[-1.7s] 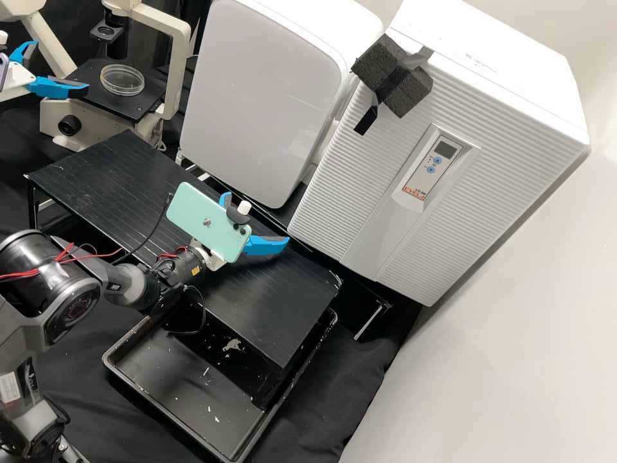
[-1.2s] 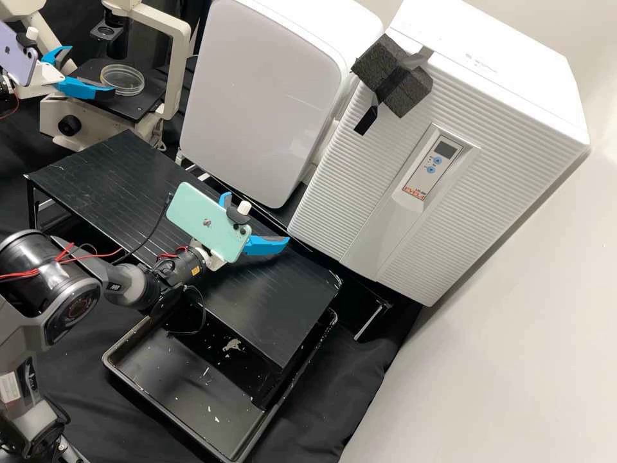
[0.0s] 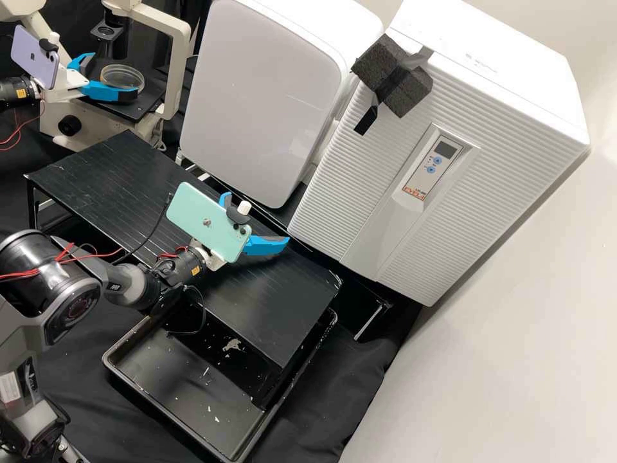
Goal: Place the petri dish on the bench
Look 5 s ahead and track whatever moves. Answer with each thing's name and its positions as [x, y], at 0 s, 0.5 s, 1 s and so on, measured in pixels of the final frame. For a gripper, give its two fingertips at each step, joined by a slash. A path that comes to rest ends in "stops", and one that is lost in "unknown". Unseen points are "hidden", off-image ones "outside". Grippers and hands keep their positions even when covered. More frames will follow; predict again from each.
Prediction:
left gripper: [138, 91]/[95, 53] [139, 94]/[98, 55] [141, 97]/[100, 56] [141, 95]/[100, 55] [139, 91]/[106, 58] [136, 91]/[107, 61] [132, 94]/[104, 63] [128, 96]/[100, 65] stops

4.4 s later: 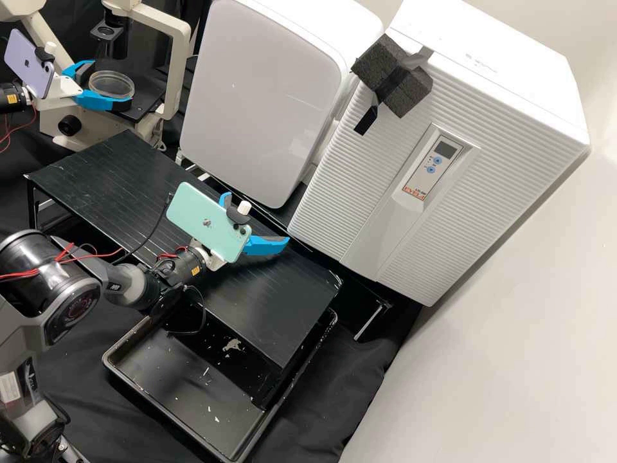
clear petri dish: [112, 86] [112, 86] [111, 84] [110, 83] [113, 89] [131, 124] [150, 159] [162, 186] [172, 206] [177, 215] [177, 216]
left gripper: [132, 99]/[94, 61] [132, 98]/[98, 64] [130, 96]/[99, 63] [129, 94]/[100, 62] [130, 99]/[106, 67] [142, 137]/[132, 101] [155, 176]/[158, 134] [161, 203]/[177, 163] [170, 223]/[191, 183] [178, 233]/[197, 192] [177, 234]/[197, 192]

